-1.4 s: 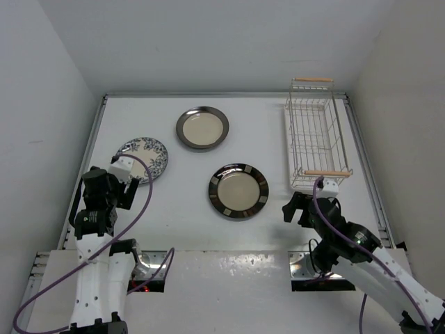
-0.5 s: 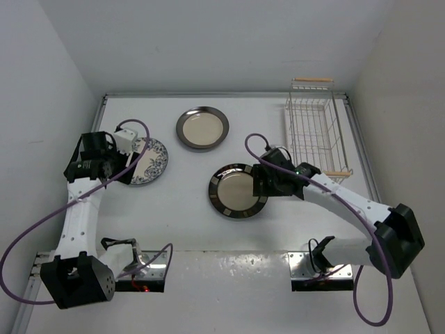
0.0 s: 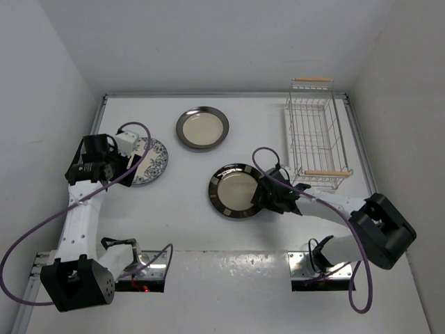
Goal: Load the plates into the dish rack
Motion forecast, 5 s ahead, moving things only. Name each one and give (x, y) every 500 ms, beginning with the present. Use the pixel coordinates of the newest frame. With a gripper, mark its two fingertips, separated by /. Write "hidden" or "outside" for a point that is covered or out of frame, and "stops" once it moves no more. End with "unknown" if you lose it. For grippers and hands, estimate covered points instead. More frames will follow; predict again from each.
cream plate with dark checkered rim: (238, 191) (246, 168) (253, 146) (265, 126) (295, 130) (324, 134) (335, 137) (335, 140) (334, 145) stops
blue floral plate: (141, 161) (141, 161) (141, 161) (141, 161) (141, 161) (141, 161) (141, 161) (141, 161) (141, 161) (141, 161) (154, 173)
robot's left gripper: (112, 168)/(132, 176) (112, 168)/(132, 176) (113, 163)/(132, 171) (111, 144)/(131, 152) (117, 145)/(136, 153) (118, 146)/(136, 154) (119, 148)/(137, 156) (118, 151)/(138, 160) (106, 166)/(128, 170) (102, 169)/(122, 170) (128, 166)/(129, 166)
robot's right gripper: (253, 201)/(269, 207) (248, 195)/(250, 195) (246, 161)/(247, 161) (285, 106)/(286, 106) (336, 81)/(337, 81) (356, 105)/(357, 105) (349, 116)/(349, 116) (349, 120)/(350, 119) (340, 129)/(350, 127) (331, 128)/(360, 124) (332, 119)/(363, 116)

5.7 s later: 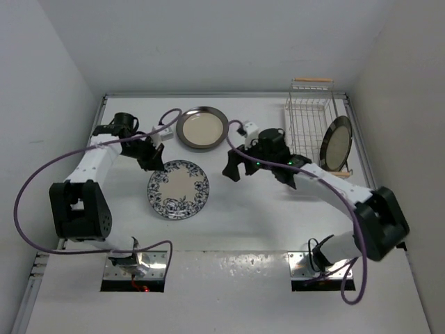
blue floral plate: (178, 189) (182, 193) (201, 157) (259, 127) (320, 126) (319, 142) (318, 144) stops
robot's left gripper: (164, 168)/(164, 168) (172, 171)/(172, 171) (148, 140)/(161, 155) (118, 142)/(138, 152) (117, 145)/(138, 154) (117, 145)/(138, 154) (117, 145)/(138, 154) (117, 146)/(138, 155) (112, 153)/(133, 161) (106, 183)/(124, 188) (108, 188)/(123, 192)
robot's right gripper: (224, 171)/(241, 159) (197, 182)/(203, 179) (206, 168)/(207, 168) (309, 87)/(311, 87) (336, 127)/(338, 127) (334, 141)/(336, 140) (330, 141)/(337, 141) (318, 137)/(341, 138) (293, 99)/(322, 98) (228, 127)/(244, 128) (221, 126)/(222, 127)

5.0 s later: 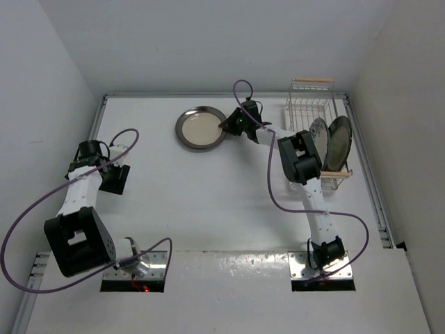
cream plate with grey metallic rim: (202, 127) (204, 128) (240, 111) (296, 100) (306, 126) (305, 136) (304, 143) stops
robot's left gripper: (108, 188)/(123, 192) (109, 188)/(124, 191) (122, 174)/(136, 180) (127, 165)/(140, 170) (130, 164)/(142, 170) (130, 164)/(143, 170) (130, 164)/(142, 170) (129, 164)/(142, 170) (128, 165)/(142, 171) (128, 166)/(145, 174) (126, 171)/(146, 180)
robot's right gripper: (221, 126)/(222, 127) (224, 123)/(224, 124) (250, 99)/(251, 99) (331, 93)/(332, 93) (330, 113)/(331, 112) (322, 122)/(323, 122) (316, 131)/(317, 131) (308, 128)/(322, 126) (306, 117)/(340, 114) (301, 185)/(328, 187) (301, 194)/(325, 200)

